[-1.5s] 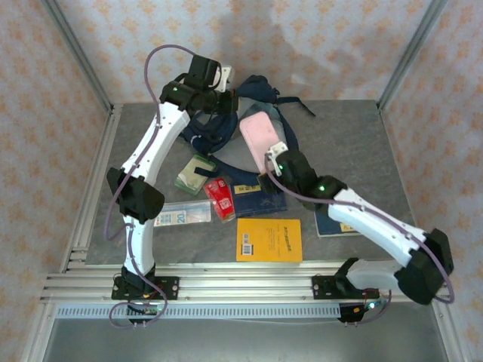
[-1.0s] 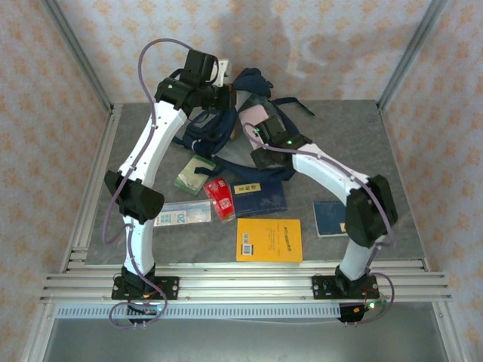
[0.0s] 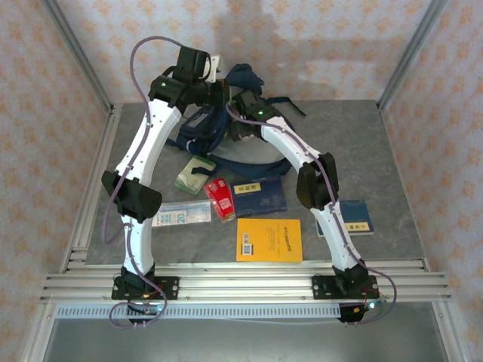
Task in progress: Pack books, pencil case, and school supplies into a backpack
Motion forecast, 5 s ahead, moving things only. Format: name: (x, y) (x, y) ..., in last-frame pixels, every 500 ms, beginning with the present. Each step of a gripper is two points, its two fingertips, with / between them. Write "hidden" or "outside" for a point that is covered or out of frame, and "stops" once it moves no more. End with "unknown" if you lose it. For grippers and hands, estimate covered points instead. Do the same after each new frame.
navy backpack: (234, 125) (239, 133) (244, 141) stops
left gripper: (229, 92)/(229, 96) (246, 102)/(245, 106) (263, 112)/(262, 116) (236, 120)/(237, 130) (182, 164)/(184, 171) (149, 201)/(149, 206) (149, 210)/(147, 216) (149, 216)/(146, 223) stops
right gripper: (235, 128)/(235, 138) (249, 133)/(248, 143) (263, 138)/(262, 147) (254, 167)/(254, 175) (220, 190)/(220, 197) (193, 196)/(194, 202) (195, 197)/(195, 204) (200, 186)/(201, 193) (189, 187)/(190, 194) (184, 196)/(190, 203) (187, 196)/(208, 205)

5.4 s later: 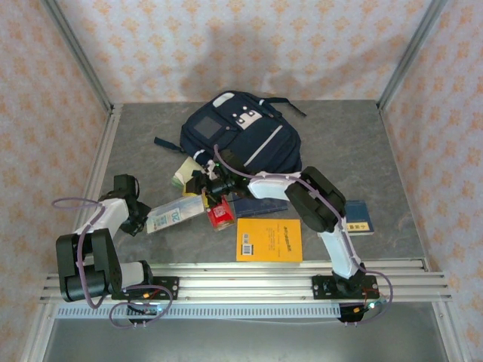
navy backpack: (242, 138) (242, 138) (242, 138) (242, 138) (242, 138) (240, 138) (239, 139) (240, 140) (235, 137) (229, 134) (228, 134)
clear ruler set pouch: (175, 213) (176, 213) (210, 173) (311, 124) (346, 131) (345, 132) (340, 134) (318, 138) (272, 143) (226, 148) hidden
left gripper: (149, 216)/(146, 223) (149, 214)/(146, 221) (158, 158)/(159, 164) (246, 135)/(244, 144) (284, 154)/(275, 165) (279, 151)/(273, 159) (269, 142)/(266, 146) (252, 118)/(250, 123) (245, 110)/(243, 114) (237, 102)/(237, 106) (235, 100)/(235, 103)
right gripper: (184, 192)/(205, 205) (191, 199)/(197, 205) (226, 166)/(228, 170) (314, 140)/(318, 140) (339, 148)/(343, 148) (340, 149)/(343, 149) (336, 150)/(340, 149) (319, 151)/(322, 150) (279, 149)/(282, 151) (239, 148)/(241, 152) (234, 149)/(236, 156)

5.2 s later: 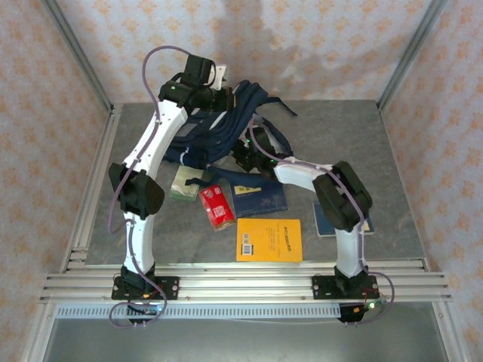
red stationery packet: (217, 207) (217, 207) (217, 207) (217, 207) (217, 207) (214, 208) (211, 210) (207, 209) (203, 204) (201, 202) (190, 193)
left gripper: (235, 99)/(235, 103) (228, 111)/(227, 119) (220, 128)/(219, 139) (202, 183)/(204, 190) (203, 196)/(205, 201) (205, 196)/(206, 202) (205, 197)/(206, 203) (204, 190)/(207, 201) (204, 184)/(207, 192) (197, 191)/(199, 196) (182, 185)/(184, 189)
right gripper: (232, 149)/(235, 158) (245, 150)/(247, 158) (251, 154)/(253, 163) (218, 185)/(219, 192) (216, 189)/(216, 196) (214, 189)/(215, 195) (211, 189)/(213, 195) (209, 188)/(211, 194) (209, 187)/(211, 194) (208, 186)/(210, 194) (203, 182)/(206, 194)

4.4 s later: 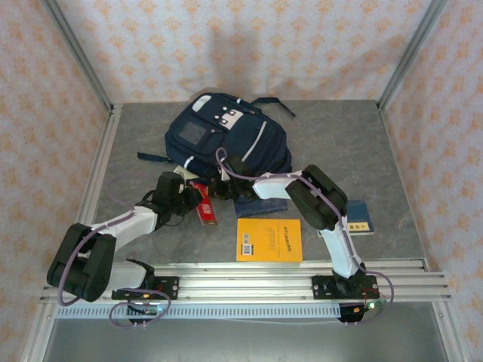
red stationery packet: (203, 204) (191, 195) (179, 185) (171, 179) (174, 178) (198, 170) (222, 161) (250, 155) (288, 155) (315, 155) (302, 154)
left gripper: (198, 192)/(201, 197) (184, 186)/(186, 190) (169, 180)/(172, 182) (159, 175)/(162, 177) (162, 174)/(165, 176) (181, 164)/(185, 170) (200, 155)/(204, 163) (222, 149)/(225, 158) (249, 150)/(247, 158) (269, 151)/(264, 156) (259, 132)/(257, 136)
right gripper: (209, 187)/(211, 194) (204, 183)/(207, 194) (199, 178)/(203, 194) (195, 175)/(201, 193) (197, 176)/(205, 190) (215, 171)/(221, 181) (234, 166)/(238, 172) (256, 163)/(259, 166) (289, 165)/(292, 166) (313, 167)/(317, 166) (303, 163)/(306, 164)

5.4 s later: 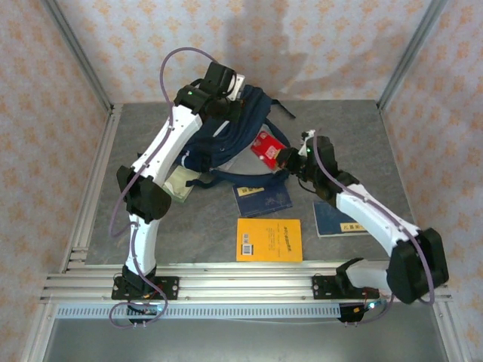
yellow book: (269, 240) (269, 240) (269, 240) (269, 240) (269, 240) (269, 240) (268, 240) (266, 239) (262, 238) (256, 234) (252, 230)
left gripper: (241, 111)/(240, 115) (241, 110)/(240, 114) (239, 108)/(237, 112) (241, 108)/(239, 112) (238, 106)/(237, 116) (243, 164)/(241, 176) (248, 209)/(245, 219) (247, 218)/(244, 226) (245, 224)/(241, 230) (240, 221)/(237, 230) (239, 219)/(233, 230)
right gripper: (277, 155)/(278, 159) (246, 146)/(244, 152) (232, 143)/(233, 149) (249, 135)/(248, 144) (271, 136)/(269, 146) (287, 178)/(285, 187) (288, 211)/(292, 220) (285, 222)/(297, 233) (283, 229)/(299, 239) (283, 225)/(293, 233) (281, 221)/(288, 228)

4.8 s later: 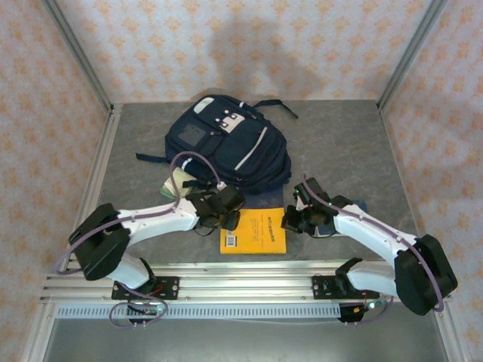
yellow book: (253, 231) (250, 228) (246, 226) (244, 220) (244, 208) (242, 196) (238, 183) (236, 173) (242, 170) (248, 167) (250, 167)
left gripper: (238, 219)/(233, 229) (240, 220)/(232, 230) (243, 221)/(231, 231) (242, 218)/(232, 227) (237, 209)/(236, 215) (232, 197)/(236, 201) (226, 180)/(230, 184) (222, 167)/(225, 171) (220, 163)/(223, 167) stops
right gripper: (282, 222)/(289, 229) (279, 219)/(286, 226) (276, 215)/(283, 223) (275, 206)/(283, 216) (279, 189)/(290, 203) (283, 177)/(292, 192) (286, 172)/(289, 186) (288, 169)/(286, 181) (282, 172)/(282, 183) (276, 176)/(278, 184) (272, 177)/(274, 184)

